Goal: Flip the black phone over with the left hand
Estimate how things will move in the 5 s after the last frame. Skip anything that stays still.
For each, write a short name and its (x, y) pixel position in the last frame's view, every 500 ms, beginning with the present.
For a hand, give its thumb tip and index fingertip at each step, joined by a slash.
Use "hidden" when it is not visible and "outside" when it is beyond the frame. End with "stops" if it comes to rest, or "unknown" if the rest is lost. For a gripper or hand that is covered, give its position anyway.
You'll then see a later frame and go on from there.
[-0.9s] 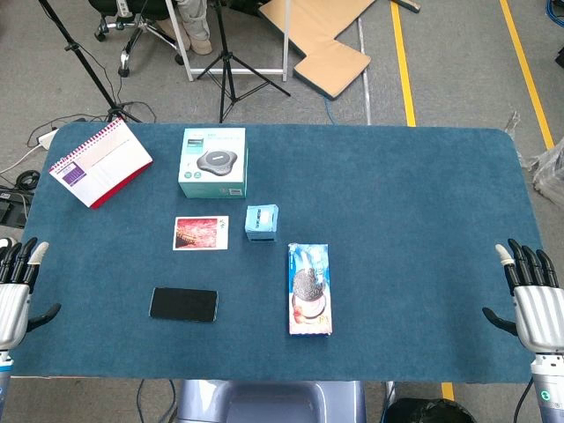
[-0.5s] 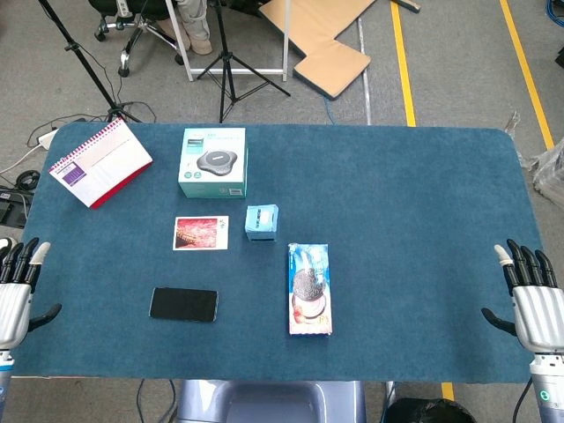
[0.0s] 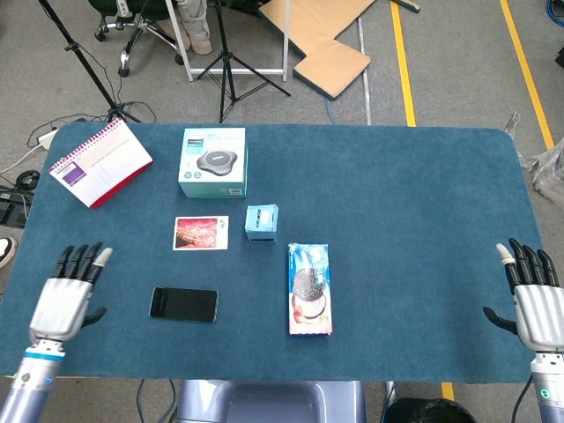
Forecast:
black phone with light blue back: (183, 304) (183, 304) (183, 304) (183, 304) (183, 304) (183, 303) (189, 298) (215, 285) (218, 286) (210, 292) (201, 294)
left robot hand: (105, 309)/(110, 250) (168, 326)/(185, 275) (193, 327)/(212, 280) (196, 326)/(213, 281) (202, 323)/(220, 282) (203, 320)/(220, 284) (204, 316)/(218, 275) (220, 304)/(225, 261) (215, 296)/(217, 252) (205, 295)/(208, 254) (196, 296)/(200, 256)

